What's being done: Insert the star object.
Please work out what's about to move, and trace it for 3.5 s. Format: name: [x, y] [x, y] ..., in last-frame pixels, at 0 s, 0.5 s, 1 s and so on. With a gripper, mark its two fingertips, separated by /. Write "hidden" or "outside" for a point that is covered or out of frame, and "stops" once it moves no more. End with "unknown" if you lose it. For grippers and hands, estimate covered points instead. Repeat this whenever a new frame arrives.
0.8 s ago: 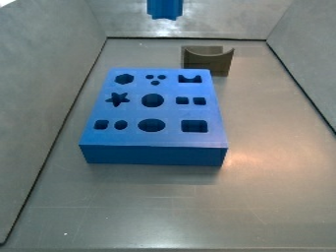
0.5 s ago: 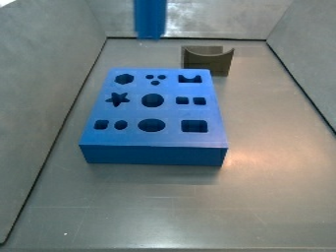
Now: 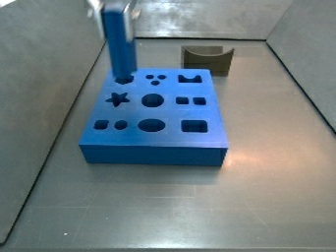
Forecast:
blue star peg: [120, 42] [112, 65] [112, 71] [111, 76] [111, 81] [110, 86] [106, 91] [104, 95]
blue shape-hole board: [156, 117] [156, 117] [156, 117] [156, 117] [154, 120] [153, 123] [147, 128] [145, 126]
robot gripper: [102, 39]/[130, 41] [97, 64]/[120, 66] [96, 67]/[117, 72] [96, 72]/[114, 79] [97, 79]/[113, 86] [98, 85]/[112, 94] [94, 91]/[109, 101] [91, 96]/[107, 105]

